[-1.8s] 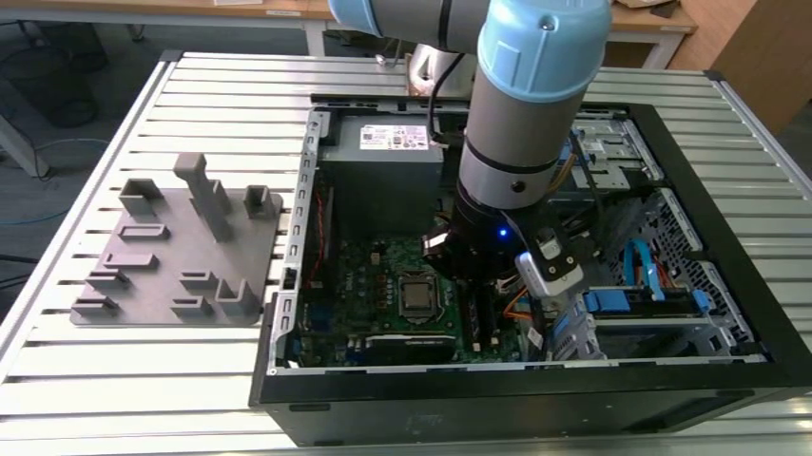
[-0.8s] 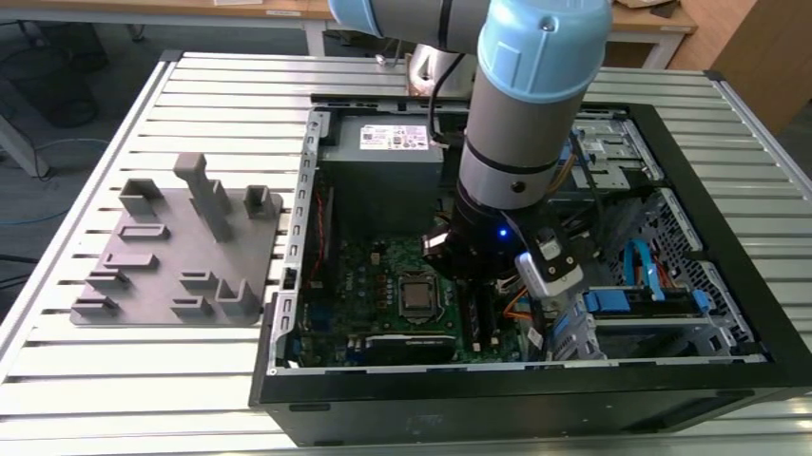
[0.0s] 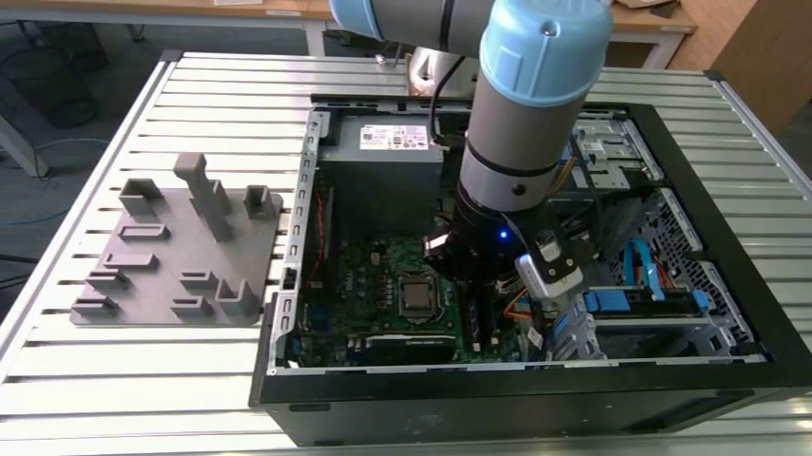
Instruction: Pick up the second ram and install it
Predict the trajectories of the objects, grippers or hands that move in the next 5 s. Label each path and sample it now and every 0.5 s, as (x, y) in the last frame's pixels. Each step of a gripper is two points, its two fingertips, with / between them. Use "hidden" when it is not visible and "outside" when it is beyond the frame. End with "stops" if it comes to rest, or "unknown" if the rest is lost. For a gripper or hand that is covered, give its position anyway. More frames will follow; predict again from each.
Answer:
gripper: (472, 294)/(469, 294) (472, 295)/(469, 295) (472, 295)/(469, 295) (475, 295)/(466, 295) (479, 292)/(465, 292) (482, 280)/(467, 280) (476, 266)/(474, 266) stops

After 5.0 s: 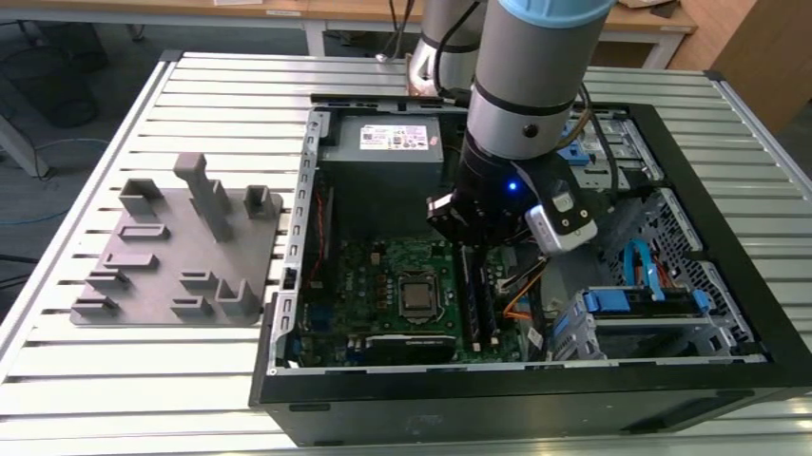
gripper: (475, 263)/(475, 263) (473, 261)/(473, 261) (470, 254)/(470, 254) (469, 253)/(468, 253) (468, 254)/(468, 254) (468, 255)/(467, 255) (467, 256)/(467, 256) (469, 250)/(468, 250) (470, 261)/(470, 261) (472, 275)/(472, 275) (474, 290)/(474, 290)

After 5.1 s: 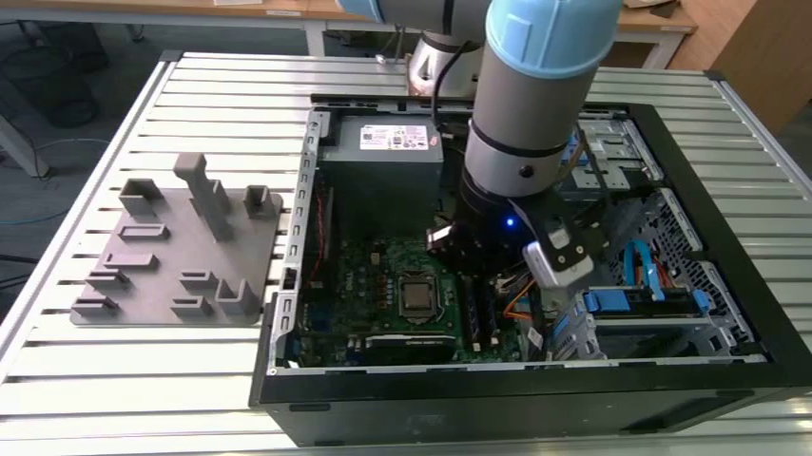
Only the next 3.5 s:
gripper: (475, 293)/(474, 293) (475, 300)/(474, 300) (474, 303)/(474, 303) (474, 303)/(473, 303) (476, 298)/(475, 298) (474, 285)/(473, 285) (474, 277)/(473, 277) (475, 272)/(475, 272)

